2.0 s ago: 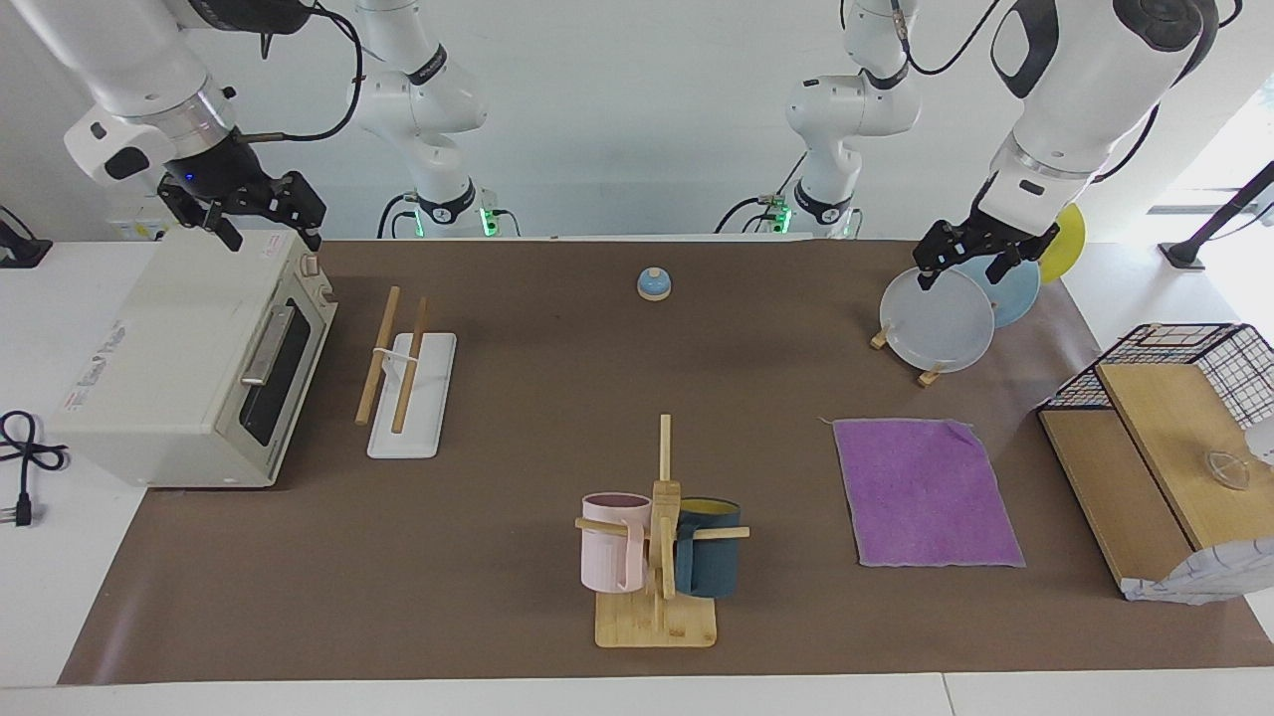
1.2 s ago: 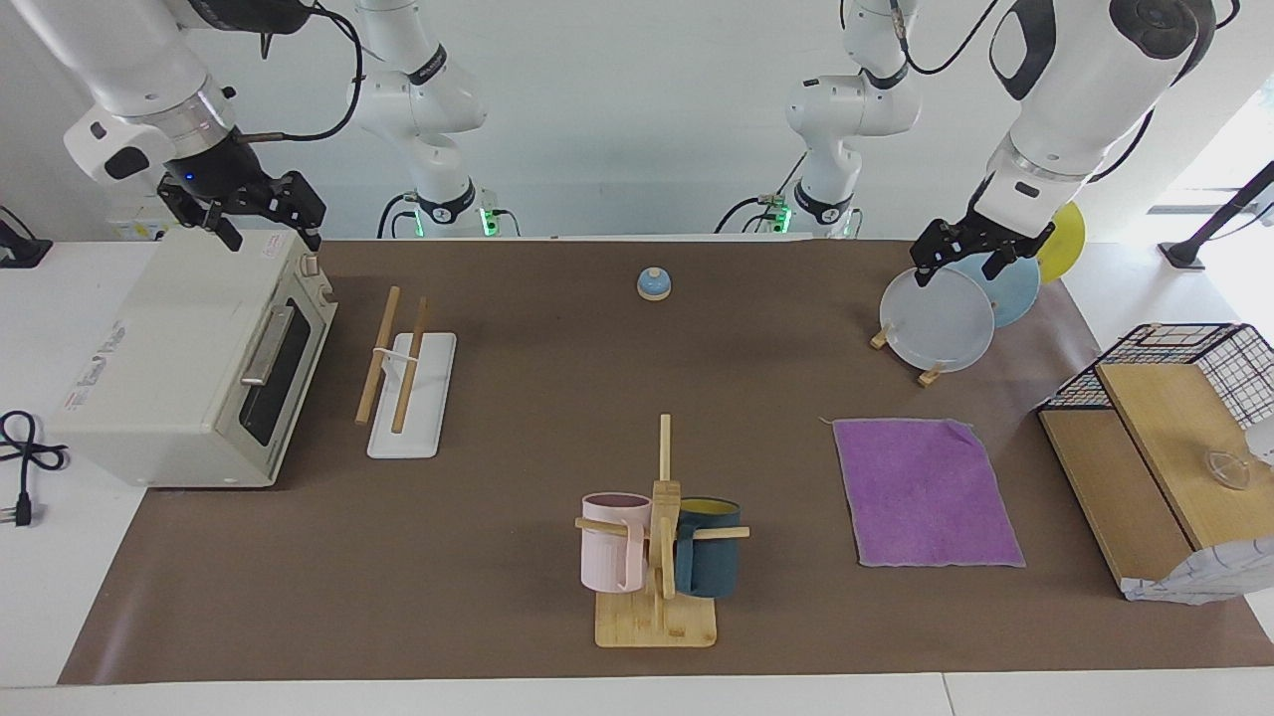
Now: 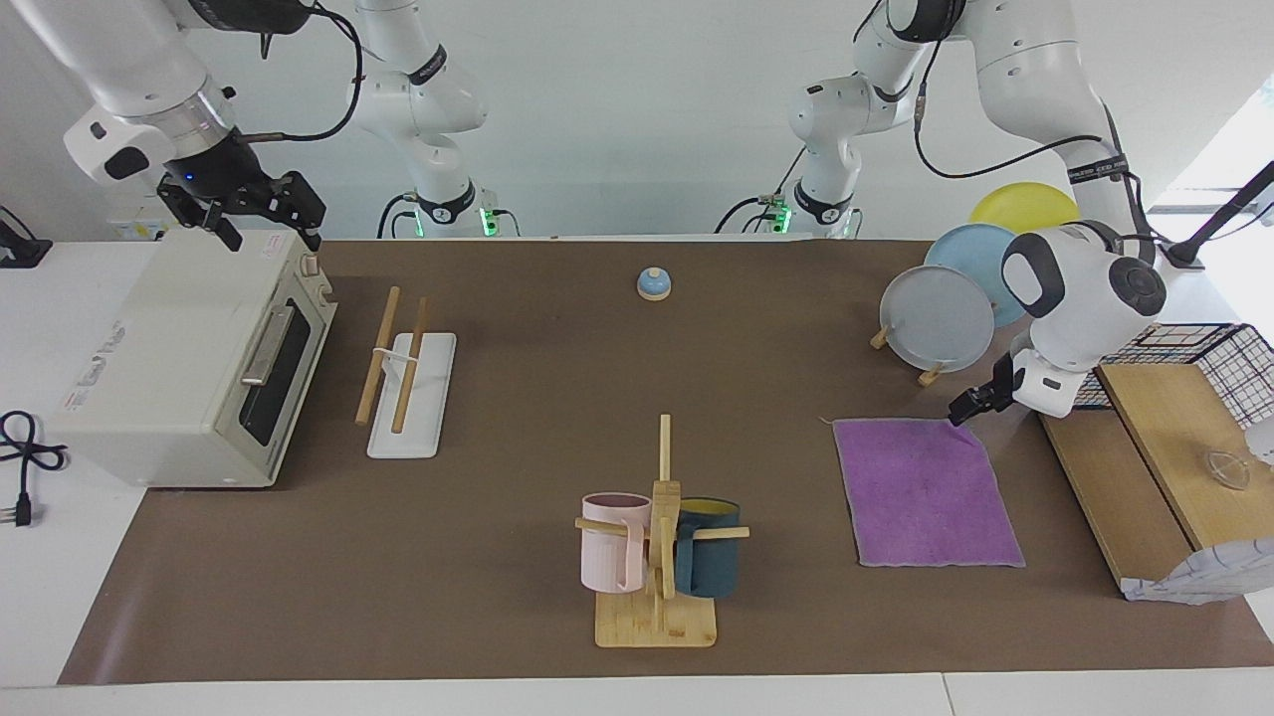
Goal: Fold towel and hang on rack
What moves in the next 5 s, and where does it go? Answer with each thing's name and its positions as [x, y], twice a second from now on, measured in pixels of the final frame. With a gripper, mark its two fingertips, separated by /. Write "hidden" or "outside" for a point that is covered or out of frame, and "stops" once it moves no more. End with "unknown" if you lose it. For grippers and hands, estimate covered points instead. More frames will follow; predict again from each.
purple and grey towel: [924, 493] [924, 493] [924, 493] [924, 493] [915, 490] [892, 481] [874, 473] stops
robot's left gripper: [957, 422]/[998, 407] [953, 438]/[987, 425] [965, 435]/[972, 432] [968, 435]/[969, 435] [971, 438]/[972, 438] [867, 423]/[868, 423] [843, 419]/[844, 419] [837, 408]/[874, 411] [874, 422]/[925, 423] [871, 432]/[918, 433] [872, 438]/[910, 438]

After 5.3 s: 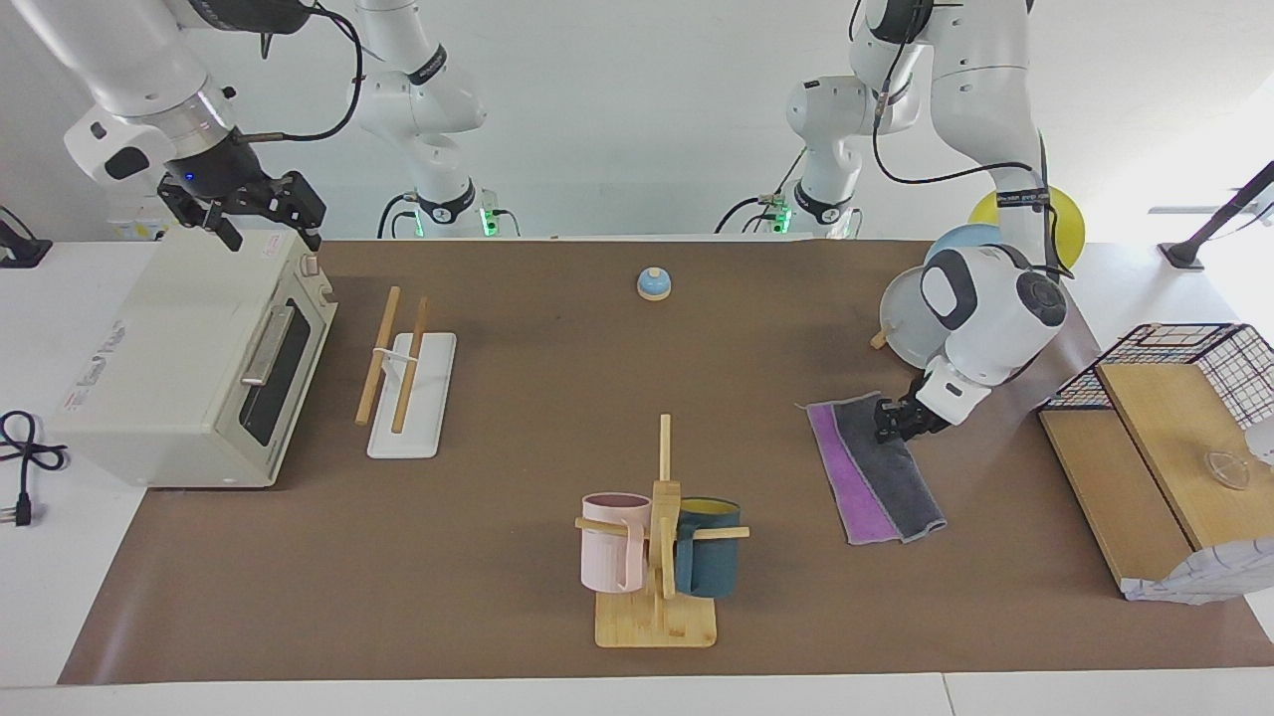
purple and grey towel: [874, 471] [877, 469] [867, 447] [837, 402] [777, 347] [712, 327] [648, 316] [639, 316] [635, 316] [627, 321] [567, 346]
robot's left gripper: [880, 441]/[901, 441] [890, 441]/[891, 441] [880, 418]/[881, 417] [835, 385]/[835, 384] [789, 326]/[788, 324] [718, 307]/[717, 305] [671, 298]/[669, 296] [654, 292]/[653, 290] [655, 292]/[654, 291] [655, 292]/[653, 290] [666, 303]/[642, 266]
robot's right gripper: [239, 245]/[313, 245] [239, 245]/[313, 245] [239, 245]/[313, 245] [239, 245]/[313, 245] [309, 267]/[376, 259] [483, 263]/[517, 275] [577, 264]/[588, 296] [630, 275]/[638, 306] [635, 298]/[637, 309] [635, 302]/[635, 303] [581, 309]/[582, 309]

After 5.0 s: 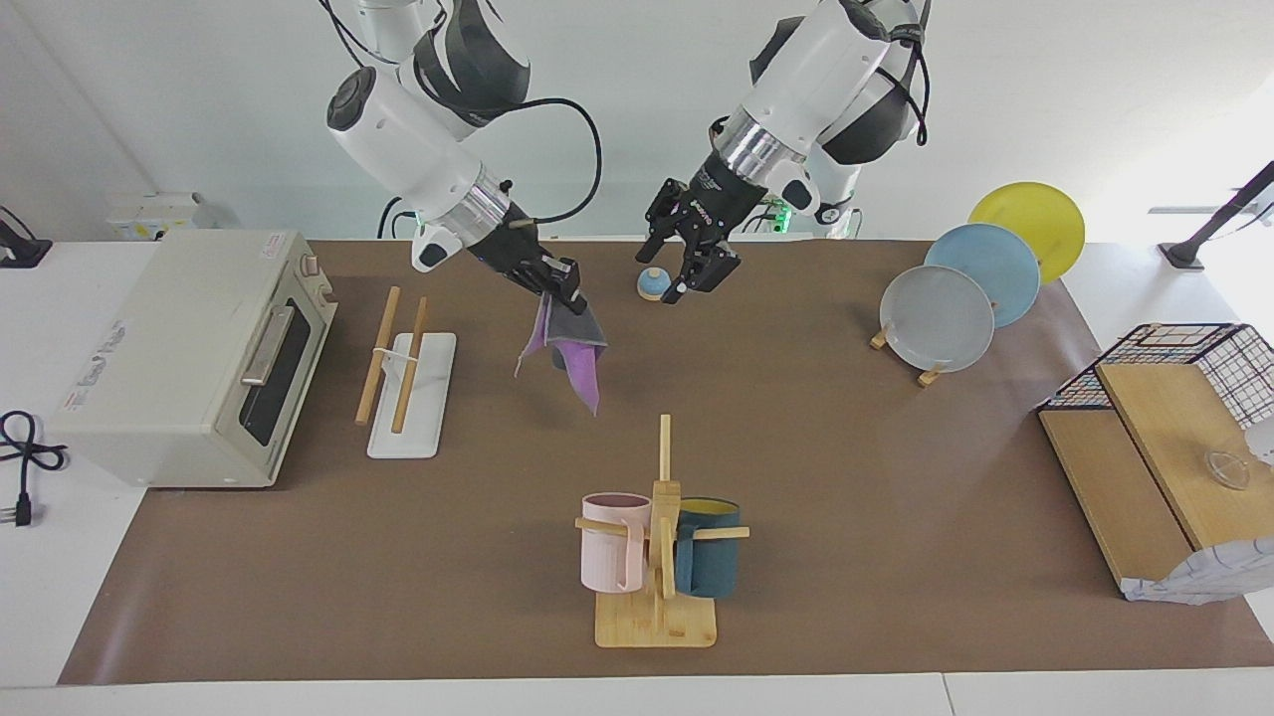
purple and grey towel: [567, 346] [552, 349] [489, 361] [426, 373] [403, 370] [394, 370] [391, 370] [398, 369] stops
robot's left gripper: [666, 303]/[642, 267] [727, 328]/[708, 284] [854, 349]/[853, 314] [913, 339]/[947, 318] [944, 313]/[1005, 303] [934, 301]/[996, 295] [939, 286]/[1004, 281] stops
robot's right gripper: [582, 309]/[583, 309] [506, 326]/[507, 325] [437, 335]/[438, 335] [397, 346]/[399, 346] [363, 349]/[364, 348] [353, 349]/[355, 348] [341, 351]/[370, 346] [302, 331]/[368, 320] [263, 285]/[337, 274] [265, 277]/[339, 268] [268, 270]/[342, 264]

